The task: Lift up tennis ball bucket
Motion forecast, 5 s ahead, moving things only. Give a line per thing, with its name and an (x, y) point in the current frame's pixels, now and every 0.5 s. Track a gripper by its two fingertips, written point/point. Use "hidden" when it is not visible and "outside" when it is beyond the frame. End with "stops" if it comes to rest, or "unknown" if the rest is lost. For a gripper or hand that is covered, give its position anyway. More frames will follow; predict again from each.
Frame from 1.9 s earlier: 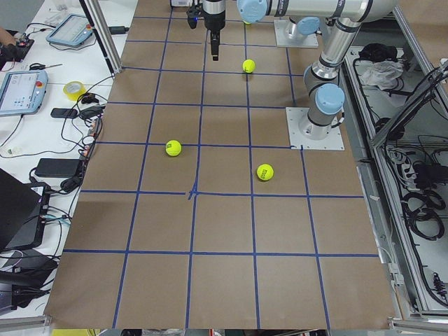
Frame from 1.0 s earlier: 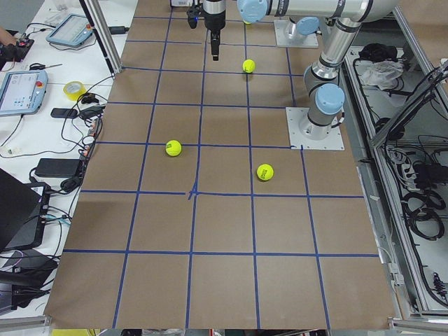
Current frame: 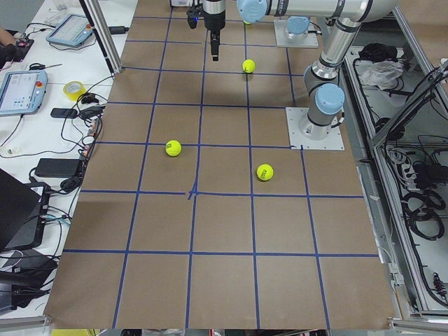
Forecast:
robot's right gripper: outside outside outside (186, 1)/outside (187, 3)/outside (188, 4)/outside (187, 5)/outside (186, 6)/(187, 0) (187, 6)/(187, 1) (186, 5)/outside (182, 2)/outside

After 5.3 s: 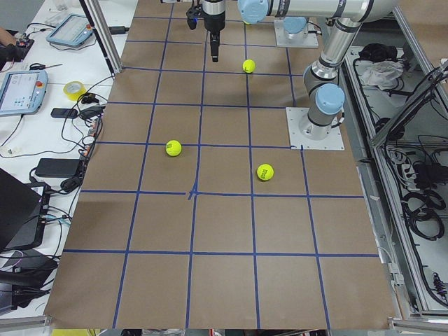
white and blue tennis ball can: (174, 0) (167, 6) (167, 18) (169, 32) (174, 48) (185, 68) (191, 80) (192, 83) stops
robot's left gripper: (215, 63)/(216, 48) (215, 66)/(215, 51) (214, 69)/(213, 55) (213, 73)/(212, 58) (212, 78)/(212, 62) (212, 84)/(214, 67) (211, 85)/(213, 67) (209, 83)/(211, 65) stops
robot's right gripper: (179, 3)/outside (175, 12)/(171, 5) (174, 23)/(167, 17) (176, 35)/(166, 28) (184, 54)/(171, 49) (196, 75)/(182, 72) (197, 83)/(184, 80) (199, 83)/(185, 80) (200, 85)/(186, 81) (201, 84)/(185, 80) (196, 72)/(179, 66)

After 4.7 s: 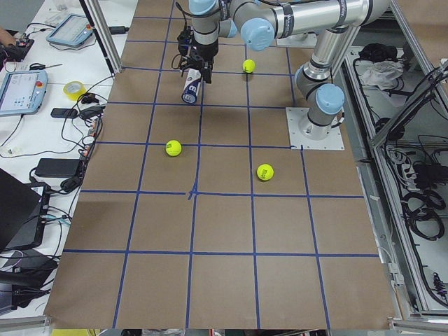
white and blue tennis ball can: (192, 85) (192, 85) (192, 85) (192, 85) (192, 85) (192, 85) (192, 85) (192, 85) (191, 85) (190, 81) (187, 78)
robot's left gripper: (209, 83)/(211, 65) (204, 83)/(207, 64) (196, 90)/(199, 70) (190, 92)/(193, 73) (188, 95)/(190, 77) (188, 98)/(190, 80) (190, 96)/(191, 79) (192, 97)/(193, 82) (192, 94)/(192, 85) (191, 89)/(191, 87) (185, 79)/(185, 78)
robot's right gripper: (200, 82)/(184, 78) (192, 60)/(176, 53) (190, 20)/(174, 12) outside outside outside outside outside outside stops

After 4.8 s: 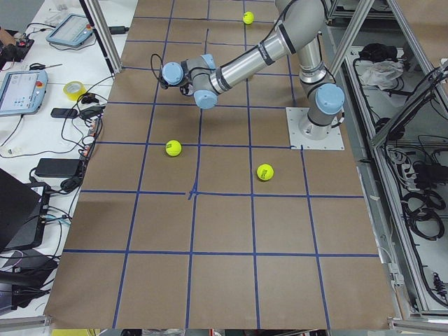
white and blue tennis ball can: (189, 79) (184, 74) (180, 73) (177, 74) stops
robot's left gripper: (188, 84)/(188, 82) (182, 73)/(182, 73) (177, 66)/(177, 66) (175, 64)/(175, 64) (174, 62)/(174, 62) (175, 61)/(175, 61) (175, 62)/(175, 62) (174, 63)/(177, 52) (177, 53)/(181, 41) (179, 51)/(182, 37) (192, 63)/(195, 48)

